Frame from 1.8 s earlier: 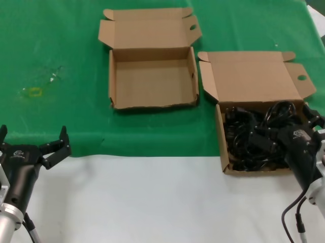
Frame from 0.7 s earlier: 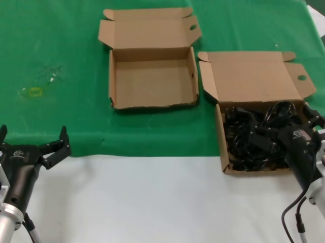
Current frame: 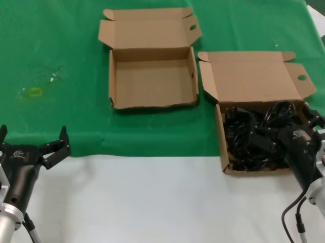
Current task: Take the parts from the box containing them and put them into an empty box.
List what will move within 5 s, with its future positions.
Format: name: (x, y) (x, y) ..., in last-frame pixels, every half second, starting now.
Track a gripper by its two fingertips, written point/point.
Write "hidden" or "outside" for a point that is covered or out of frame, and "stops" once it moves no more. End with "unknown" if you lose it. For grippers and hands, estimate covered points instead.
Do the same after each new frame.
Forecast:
robot's left gripper: (2, 130)/(61, 129) (4, 129)/(60, 128) (13, 126)/(54, 125) (24, 123)/(45, 122) (31, 122)/(38, 121) stops
robot's right gripper: (253, 117)/(305, 109) (254, 117)/(305, 109) (255, 114)/(306, 105) (246, 121)/(293, 102) (255, 141)/(292, 104) (287, 158)/(308, 114) (289, 160)/(297, 111) (288, 162)/(284, 111) (283, 155)/(269, 106) (273, 154)/(255, 107) (272, 156)/(255, 111)

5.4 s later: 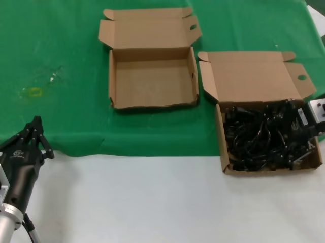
black bundled power cable: (265, 130) (266, 130) (267, 130) (267, 119) (250, 98) (234, 77) (198, 58) (167, 56) (156, 61) (154, 68) (153, 76)
robot's right gripper: (271, 157)/(257, 123) (266, 152)/(259, 133) (263, 142)/(260, 134) (264, 127)/(263, 122) (257, 102)/(256, 97) (228, 81)/(227, 75) (189, 63)/(187, 57) (152, 61)/(150, 55) (143, 68)/(141, 63) (138, 78)/(136, 73) (140, 81)/(137, 74)

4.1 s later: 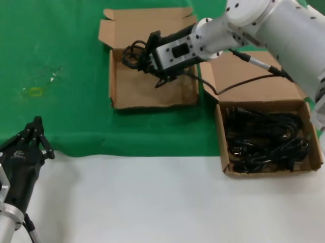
black bundled power cable: (154, 62) (154, 70) (153, 78) (152, 86) stops
robot's left gripper: (33, 121)/(37, 121) (33, 121)/(37, 121) (33, 121)/(37, 121) (33, 121)/(37, 121) (31, 122)/(38, 121) (24, 122)/(45, 122) (12, 126)/(55, 125) (5, 128)/(60, 127) stops
robot's right gripper: (140, 70)/(138, 65) (138, 80)/(136, 75) (140, 81)/(136, 73) (138, 79)/(132, 60) (140, 90)/(129, 54) (118, 118)/(117, 71) (111, 126)/(128, 81) (134, 121)/(166, 86) (183, 117)/(225, 95) (238, 117)/(287, 106) (240, 117)/(290, 107)

